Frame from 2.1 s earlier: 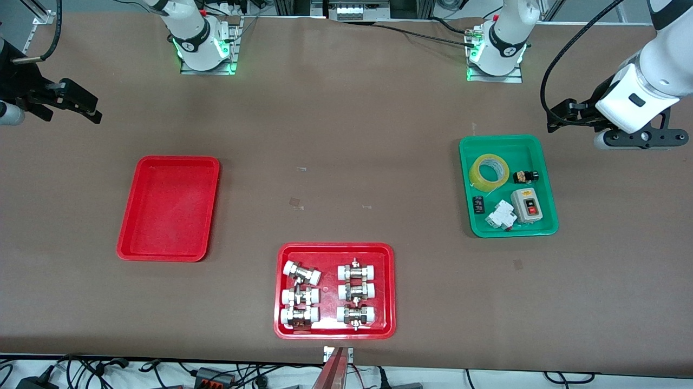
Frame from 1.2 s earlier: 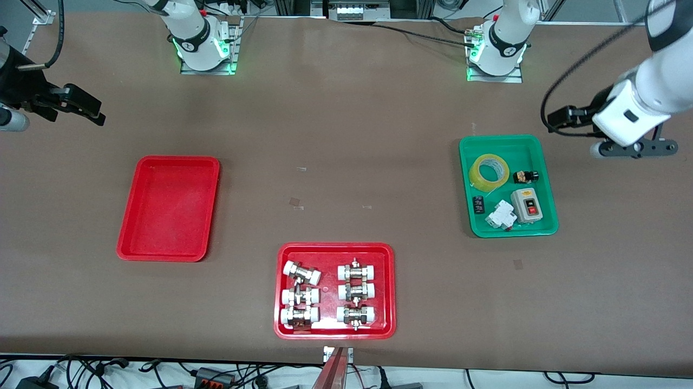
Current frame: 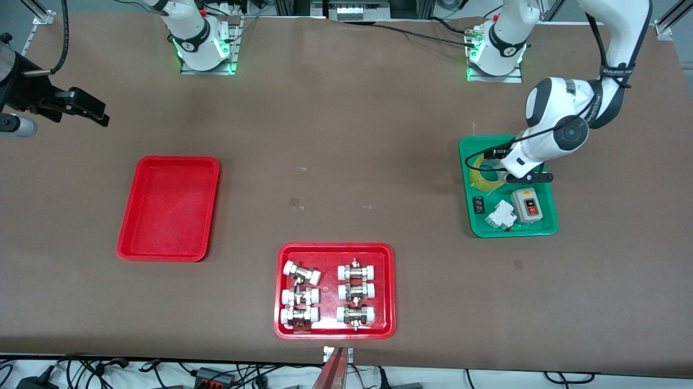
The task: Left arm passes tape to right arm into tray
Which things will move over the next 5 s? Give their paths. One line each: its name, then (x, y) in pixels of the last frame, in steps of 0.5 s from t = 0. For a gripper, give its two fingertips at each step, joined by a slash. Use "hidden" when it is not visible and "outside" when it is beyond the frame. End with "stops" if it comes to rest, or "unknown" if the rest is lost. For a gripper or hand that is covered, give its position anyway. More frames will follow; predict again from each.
yellow tape roll: (488, 172) (487, 173) (489, 171) (492, 167) (495, 164) (497, 164) (503, 163) (487, 157) (419, 154) (359, 168) (323, 168)
robot's left gripper: (488, 157)/(516, 156) (488, 163)/(513, 161) (499, 163)/(506, 163) (500, 163)/(508, 162) (502, 163)/(506, 163) (504, 163)/(506, 163) (512, 162)/(513, 162) (502, 159)/(504, 159) (433, 154)/(435, 155) (369, 172)/(371, 172) (334, 171)/(336, 171)
robot's right gripper: (62, 118)/(105, 122) (63, 118)/(106, 122) (63, 118)/(107, 122) (64, 118)/(108, 122) (65, 118)/(109, 122) (65, 118)/(109, 122) (65, 118)/(109, 122) (65, 118)/(109, 122) (65, 118)/(109, 122) (82, 126)/(123, 128) (146, 138)/(172, 131)

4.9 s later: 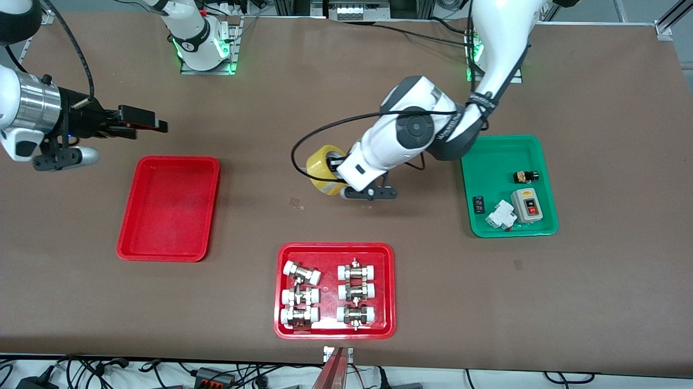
yellow tape roll: (328, 170) (302, 163) (298, 162) (294, 161) (290, 160) (290, 160) (290, 161) (291, 166) (279, 172) (220, 185) (189, 191)
robot's left gripper: (340, 172)/(342, 172) (315, 167)/(317, 167) (306, 166)/(308, 166) (305, 165)/(307, 165) (305, 165)/(307, 165) (305, 165)/(307, 165) (304, 166)/(309, 166) (303, 168)/(331, 171) (331, 170)/(364, 173) (418, 171)/(454, 167) (517, 152)/(555, 139)
robot's right gripper: (135, 134)/(165, 128) (192, 168)/(210, 157) (249, 175)/(270, 161) (261, 175)/(284, 163) (269, 171)/(292, 159) (277, 168)/(291, 161) (277, 169)/(291, 162) (275, 172)/(289, 165) (272, 174)/(285, 167) (212, 188)/(223, 182) (168, 195)/(174, 188)

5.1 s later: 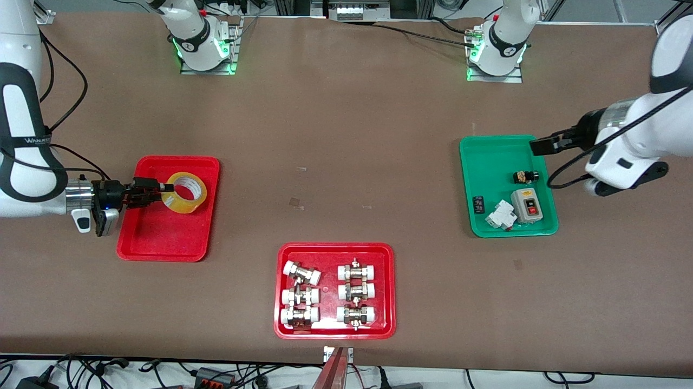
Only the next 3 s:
yellow tape roll: (184, 192) (178, 192) (174, 201) stops
robot's left gripper: (531, 146)/(570, 132) (528, 143)/(567, 134) (540, 130)/(580, 126) (546, 123)/(586, 118) (549, 122)/(589, 117) stops
robot's right gripper: (168, 196)/(173, 188) (158, 200)/(166, 188) (137, 212)/(156, 191) (118, 177)/(150, 167) (85, 127)/(125, 125) (70, 109)/(114, 110) (66, 110)/(110, 110)

